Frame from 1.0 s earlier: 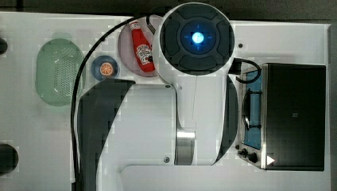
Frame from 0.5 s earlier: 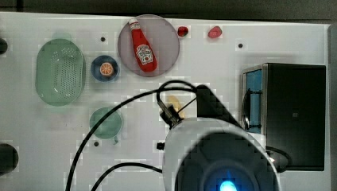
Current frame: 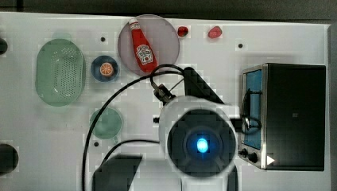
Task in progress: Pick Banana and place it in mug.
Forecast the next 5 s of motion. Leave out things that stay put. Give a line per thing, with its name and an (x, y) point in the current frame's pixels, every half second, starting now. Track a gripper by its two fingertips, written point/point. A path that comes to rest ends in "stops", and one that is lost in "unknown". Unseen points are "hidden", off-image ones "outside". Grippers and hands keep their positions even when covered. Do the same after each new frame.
yellow peeled banana: hidden hidden hidden hidden hidden hidden (178, 108) (175, 107) hidden (92, 119) (98, 119)
gripper: (191, 123)/(167, 97) (189, 116)/(166, 106) (192, 119)/(170, 115) (188, 117)/(167, 115) (185, 118)/(169, 116) (182, 111)/(173, 109) (191, 120)/(180, 118) (196, 115)/(182, 113) (166, 122)/(151, 118) (98, 131)/(85, 127) (90, 127)/(79, 122)

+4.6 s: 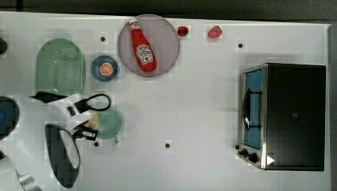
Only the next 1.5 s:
yellow peeled banana: (92, 119) (101, 119) (107, 119) (109, 121)
gripper: (88, 132)/(76, 129) (96, 128)/(85, 123) (107, 133)/(95, 127) (104, 129)/(82, 118)

